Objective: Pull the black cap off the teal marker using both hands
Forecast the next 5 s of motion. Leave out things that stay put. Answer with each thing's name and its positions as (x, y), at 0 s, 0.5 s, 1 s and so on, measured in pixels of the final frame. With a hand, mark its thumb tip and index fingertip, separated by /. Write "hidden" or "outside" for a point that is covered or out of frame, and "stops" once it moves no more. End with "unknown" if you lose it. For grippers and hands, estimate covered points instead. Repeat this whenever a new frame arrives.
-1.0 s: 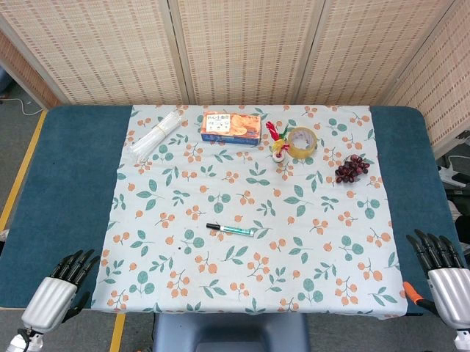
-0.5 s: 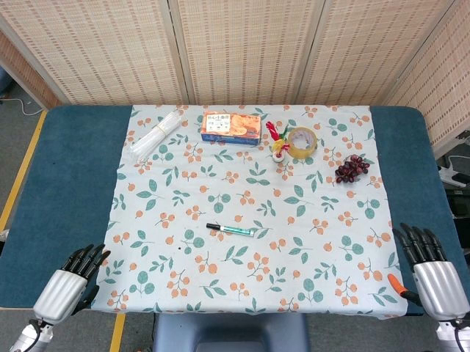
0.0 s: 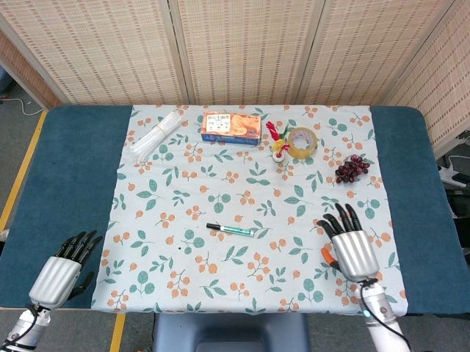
teal marker: (234, 230) (234, 230) (234, 230) (234, 232) (237, 234) (239, 234) (237, 234) (245, 227) (249, 219) (230, 225) (209, 227)
black marker cap: (213, 227) (213, 227) (213, 227) (213, 227) (216, 232) (218, 233) (216, 231) (222, 223) (227, 211) (208, 216) (186, 221)
left robot hand: (93, 272)/(102, 237) (89, 267)/(97, 232) (86, 263)/(93, 228) (82, 259)/(88, 224) (77, 257)/(82, 222) (76, 258)/(82, 222) (77, 259)/(82, 223) (100, 257)/(106, 221) (135, 242)/(142, 211) (158, 221)/(164, 200) (162, 220)/(168, 204)
right robot hand: (323, 249)/(318, 222) (279, 240)/(273, 219) (251, 236)/(244, 218) (239, 237)/(232, 221) (237, 238)/(231, 224) (238, 239)/(234, 226) (237, 238)/(232, 227) (244, 231)/(242, 221) (246, 223)/(246, 213) (225, 229)/(226, 218) (204, 232)/(204, 222)

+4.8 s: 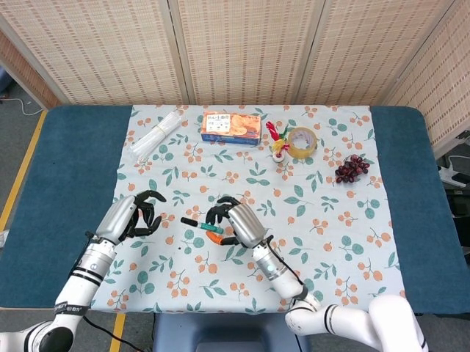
teal marker: (211, 228) (204, 227) (198, 227) (197, 227) (197, 228) (196, 229) (199, 228) (215, 225) (236, 227) (247, 225) (248, 223)
black marker cap: (189, 221) (181, 219) (175, 219) (174, 220) (174, 220) (173, 221) (172, 219) (166, 220) (167, 232) (178, 233) (184, 232)
left robot hand: (160, 217)/(165, 200) (164, 224)/(171, 209) (173, 227)/(179, 211) (174, 227)/(180, 213) (175, 227)/(180, 216) (175, 226)/(179, 218) (175, 224)/(178, 217) (169, 225)/(171, 218) (170, 237)/(172, 229) (174, 240)/(181, 226) (174, 241)/(182, 212)
right robot hand: (207, 232)/(207, 222) (200, 230)/(200, 221) (193, 230)/(193, 221) (192, 231)/(192, 221) (191, 231)/(192, 221) (190, 232)/(191, 223) (193, 231)/(194, 222) (211, 229)/(211, 219) (238, 231)/(235, 222) (249, 230)/(238, 207) (259, 225)/(247, 193)

